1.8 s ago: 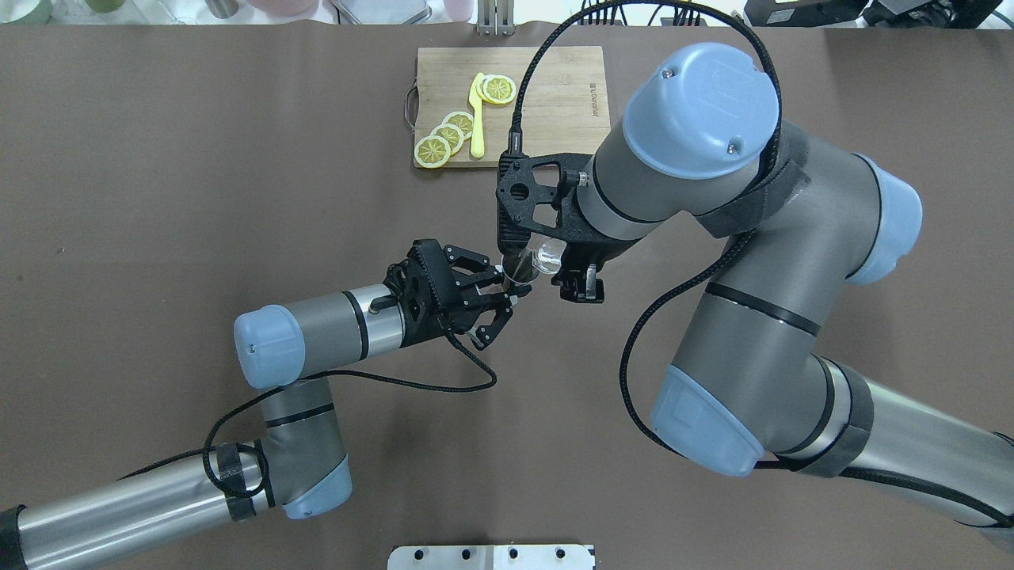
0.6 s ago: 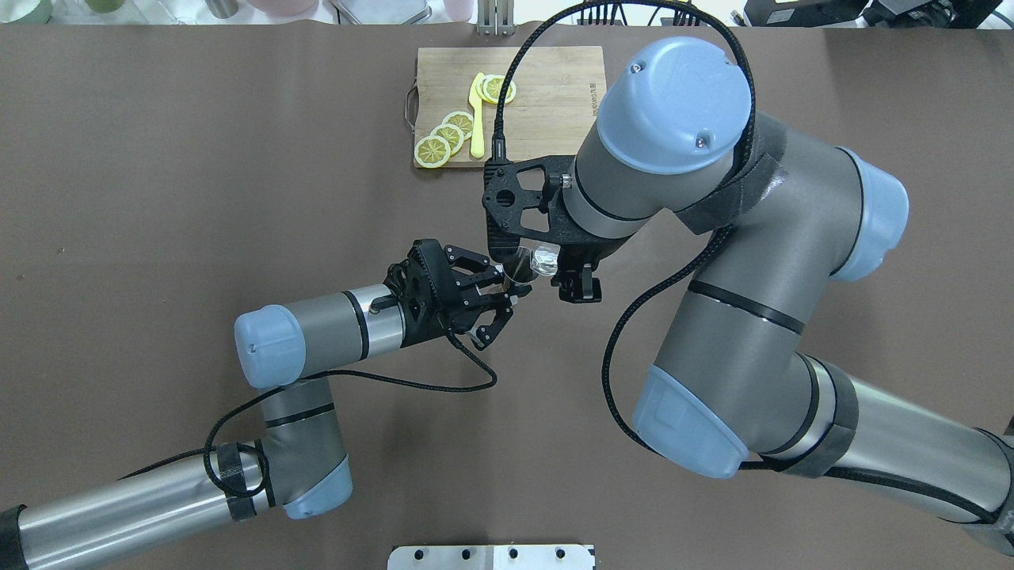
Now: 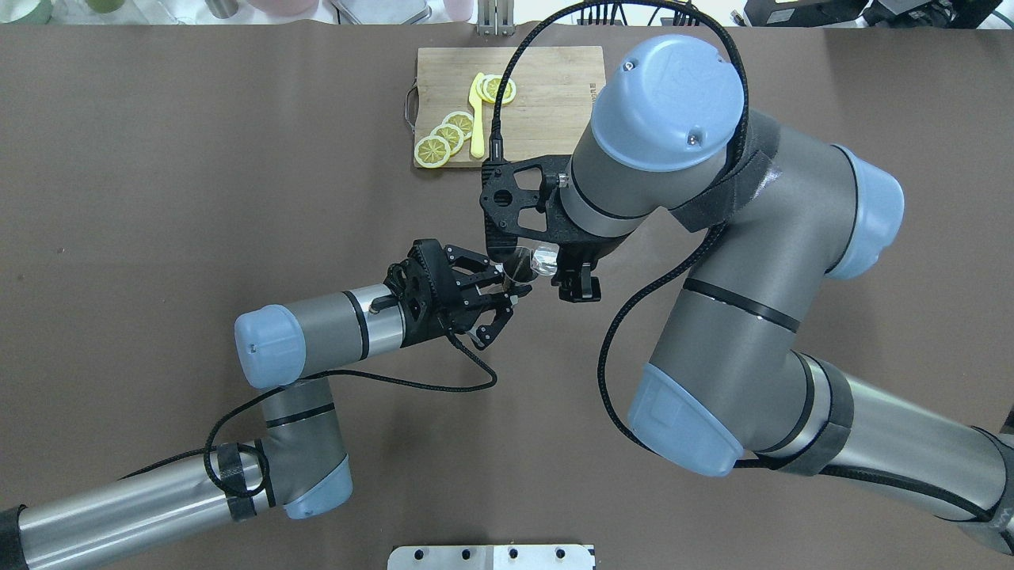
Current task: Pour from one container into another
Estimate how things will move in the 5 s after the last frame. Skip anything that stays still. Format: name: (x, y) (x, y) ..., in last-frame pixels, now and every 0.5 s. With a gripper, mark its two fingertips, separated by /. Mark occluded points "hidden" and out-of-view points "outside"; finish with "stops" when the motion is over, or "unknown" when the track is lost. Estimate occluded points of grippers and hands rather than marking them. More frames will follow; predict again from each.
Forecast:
small clear glass cup: (539, 261) (538, 258) (537, 256) (537, 255) (536, 252) (535, 251) (535, 250) (535, 250) (535, 249) (535, 242) (540, 211)
robot's right gripper: (560, 282)/(555, 243) (557, 280)/(553, 241) (552, 277)/(548, 239) (554, 278)/(549, 240) (550, 276)/(545, 238) (548, 275)/(543, 237) (550, 275)/(545, 237) (550, 274)/(546, 236) (550, 273)/(546, 235) (548, 264)/(544, 226) (548, 243)/(544, 204)

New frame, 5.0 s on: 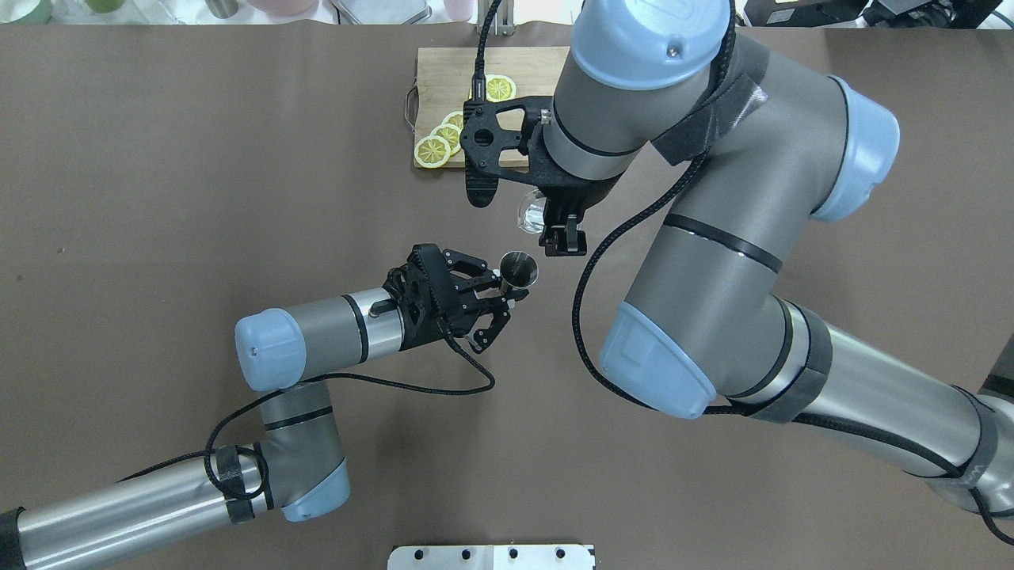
steel jigger: (518, 280) (518, 282) (498, 259) (476, 234) (446, 204) (397, 172) (328, 160) (266, 160) (246, 164) (262, 182) (279, 204)
small clear glass cup: (539, 212) (570, 181) (661, 164) (760, 148) (841, 144) (884, 155) (893, 158) (894, 162) (882, 168) (845, 180) (815, 196)
robot's left gripper: (523, 279)/(529, 292) (523, 281)/(529, 294) (517, 271)/(523, 284) (495, 241)/(502, 253) (452, 198)/(461, 210) (403, 164)/(412, 175) (338, 152)/(349, 163) (274, 147)/(287, 157) (252, 155)/(265, 164) (267, 176)/(279, 185) (286, 198)/(297, 207)
robot's right gripper: (548, 244)/(544, 205) (573, 218)/(571, 177) (657, 176)/(656, 135) (747, 158)/(747, 117) (828, 175)/(831, 135) (868, 178)/(874, 140) (873, 176)/(883, 141) (876, 177)/(888, 145) (866, 180)/(879, 151) (822, 191)/(836, 164) (792, 203)/(807, 178)

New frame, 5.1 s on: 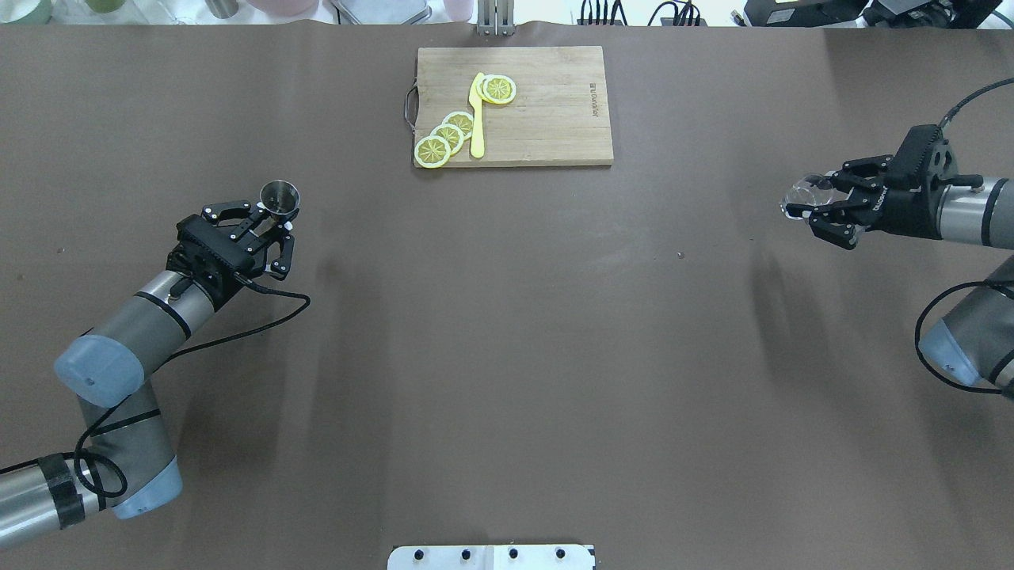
steel jigger: (284, 209) (239, 216) (194, 223) (162, 229) (171, 232) (179, 226) stops
small clear glass cup: (808, 199) (805, 201) (801, 203) (798, 208) (797, 224) (799, 239) (798, 248) (796, 256) stops
robot's left gripper: (287, 199)/(299, 208) (263, 191)/(276, 198) (183, 212)/(197, 217) (162, 220)/(176, 224) (179, 223)/(193, 227) (184, 218)/(198, 221) (184, 217)/(198, 220) (187, 218)/(201, 221) stops
robot's right gripper: (788, 207)/(803, 183) (783, 215)/(799, 191) (778, 212)/(793, 188) (778, 213)/(793, 190) (777, 230)/(791, 206) (781, 246)/(793, 222) (780, 257)/(791, 232) (780, 271)/(787, 243) stops

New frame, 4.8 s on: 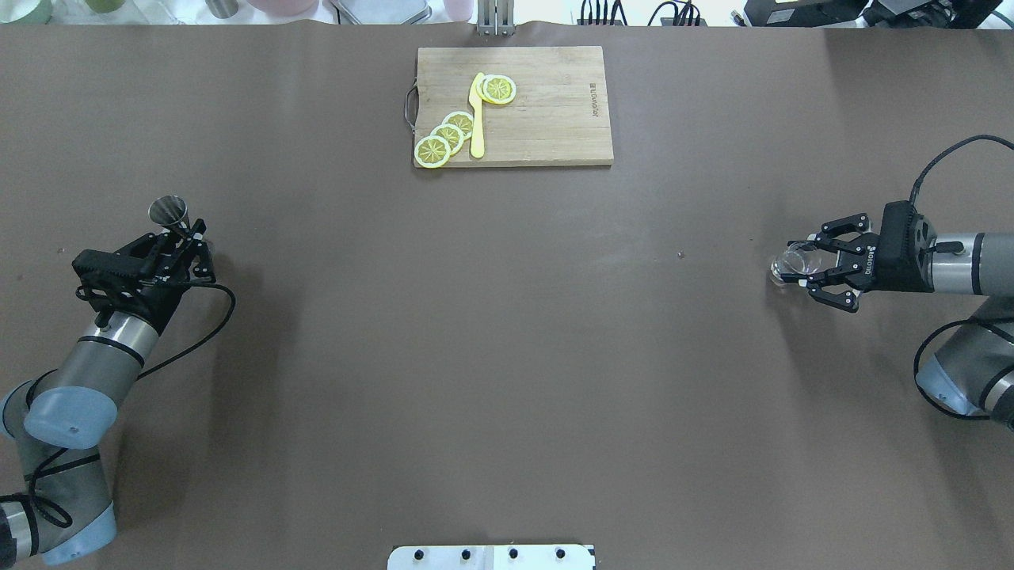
small clear glass cup: (795, 264) (791, 263) (791, 260) (791, 258) (793, 258) (793, 258) (776, 260) stops
robot's left gripper: (191, 219)/(205, 221) (196, 219)/(218, 223) (192, 219)/(222, 225) (179, 220)/(227, 230) (165, 220)/(224, 232) (131, 219)/(193, 231) (134, 213)/(196, 226) (148, 202)/(211, 222) (168, 163)/(230, 190) (170, 147)/(231, 175) (92, 134)/(152, 154)
robot's right gripper: (782, 276)/(788, 248) (779, 274)/(786, 246) (779, 272)/(786, 244) (777, 269)/(785, 242) (777, 268)/(784, 241) (777, 269)/(785, 240) (777, 269)/(785, 239) (779, 269)/(787, 239) (784, 262)/(793, 231) (791, 259)/(801, 225) (827, 232)/(843, 195)

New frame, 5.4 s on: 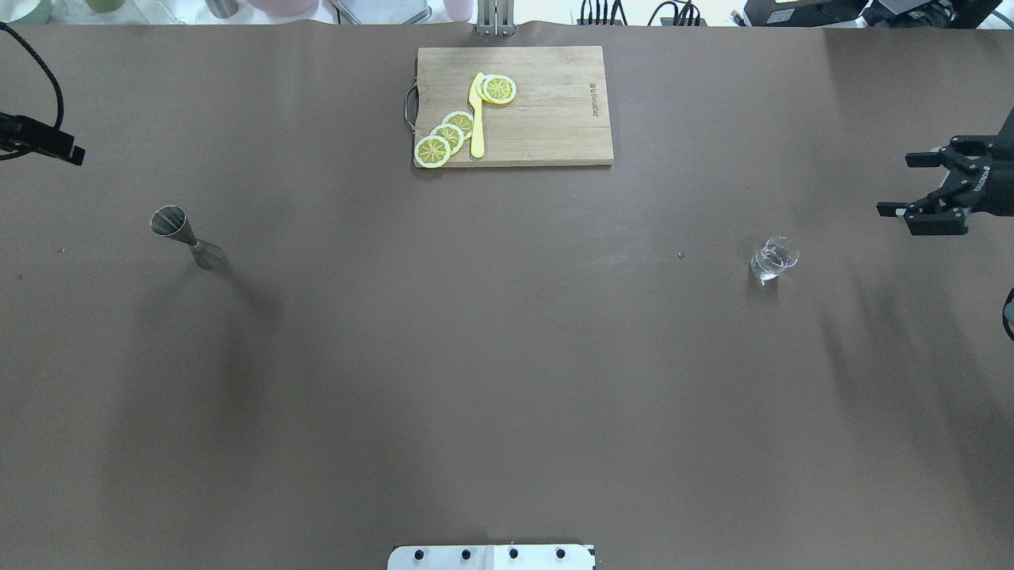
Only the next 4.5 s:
robot's left gripper: (16, 145)/(79, 158) outside outside outside outside outside outside outside outside outside
robot's right gripper: (875, 209)/(902, 163) (936, 194)/(975, 160) (1007, 206)/outside outside outside outside outside outside stops

